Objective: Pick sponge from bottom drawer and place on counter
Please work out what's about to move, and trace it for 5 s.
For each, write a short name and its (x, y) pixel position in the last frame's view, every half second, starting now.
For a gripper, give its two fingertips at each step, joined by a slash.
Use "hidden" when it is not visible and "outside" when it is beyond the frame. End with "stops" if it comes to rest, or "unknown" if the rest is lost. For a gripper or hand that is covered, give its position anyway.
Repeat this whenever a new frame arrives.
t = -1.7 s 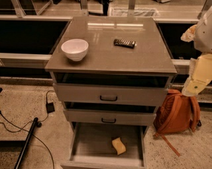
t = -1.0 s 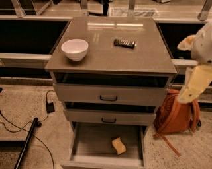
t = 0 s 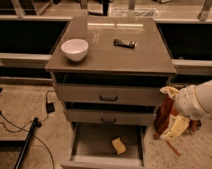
robot gripper: (161, 90)/(161, 138) (155, 102)/(159, 146) (154, 116)/(156, 157) (153, 127)/(152, 166) (146, 125)/(143, 162) (140, 124)/(133, 158) (137, 126)/(127, 157) (133, 127)/(121, 155) (127, 130)/(114, 156) (125, 132)/(111, 156) (125, 135)/(111, 157)

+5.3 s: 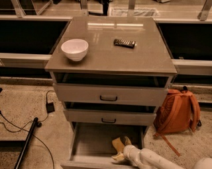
yellow sponge: (119, 146) (119, 146) (118, 146) (117, 144) (119, 141) (125, 140) (130, 135) (133, 130) (136, 124) (141, 110) (146, 90)
robot gripper: (125, 137)/(112, 157) (124, 139)/(113, 156) (121, 142)/(115, 152) (121, 141)/(115, 151) (122, 138)/(118, 147) (128, 137)/(124, 148) (134, 131)/(131, 143) (136, 126)/(135, 138) (139, 120)/(138, 133) (143, 105)/(144, 118) (147, 84)/(150, 98)

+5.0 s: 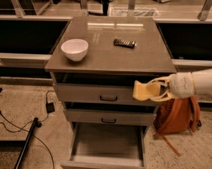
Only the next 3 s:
yellow sponge: (146, 90) (145, 73) (141, 59) (138, 56) (136, 54) (135, 53) (135, 55)
robot gripper: (147, 84)/(150, 98) (145, 65)/(149, 81) (140, 52)/(144, 65) (139, 47)/(142, 62) (137, 43)/(139, 60) (137, 39)/(140, 61) (141, 34)/(146, 68)

